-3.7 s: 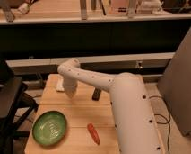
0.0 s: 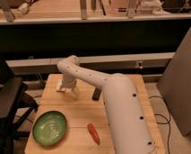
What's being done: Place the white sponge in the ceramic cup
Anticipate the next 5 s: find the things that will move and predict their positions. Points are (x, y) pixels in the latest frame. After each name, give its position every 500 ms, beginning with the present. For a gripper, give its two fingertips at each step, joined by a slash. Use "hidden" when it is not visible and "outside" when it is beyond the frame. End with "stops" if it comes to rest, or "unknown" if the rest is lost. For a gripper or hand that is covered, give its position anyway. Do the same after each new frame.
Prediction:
robot's right gripper: (78, 98)/(63, 92) (78, 98)/(62, 92) (78, 100)/(62, 94) (75, 100)/(66, 97) (73, 97)/(71, 96) (75, 96)/(73, 95) (77, 98)/(68, 94) (78, 98)/(67, 94) (78, 98)/(67, 93) (80, 98)/(64, 92) (80, 97)/(64, 91)

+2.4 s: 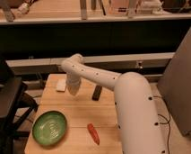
robot's right gripper: (75, 96)/(74, 95) (77, 98)/(68, 94) (78, 98)/(68, 94) (77, 97)/(67, 94) (81, 98)/(65, 92) (80, 97)/(64, 91) (79, 97)/(63, 92) (79, 98)/(64, 92) (79, 99)/(63, 94) (76, 100)/(67, 97) (73, 98)/(71, 97)

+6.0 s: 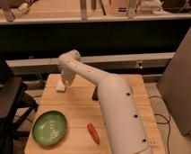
white sponge: (61, 85) (61, 85) (62, 85) (62, 85) (65, 86) (68, 85) (69, 83) (71, 82) (74, 81) (77, 81) (81, 82)
robot's right gripper: (76, 89)/(60, 84) (74, 88)/(57, 86) (74, 89)/(57, 87) (74, 91)/(57, 89) (72, 92)/(61, 90) (67, 91)/(66, 90) (70, 88)/(68, 88) (71, 86)/(70, 86) (75, 86)/(73, 86) (80, 86)/(77, 85) (83, 87)/(74, 85)

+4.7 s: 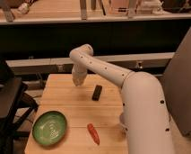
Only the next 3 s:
white sponge: (78, 81) (83, 83) (84, 83) (87, 83) (90, 83) (95, 85) (99, 87)
robot's right gripper: (83, 87)/(76, 85) (84, 88)/(79, 87) (84, 88)/(82, 87) (88, 87)/(85, 86) (91, 88)/(89, 88) (99, 92)/(88, 87) (100, 92)/(96, 91)

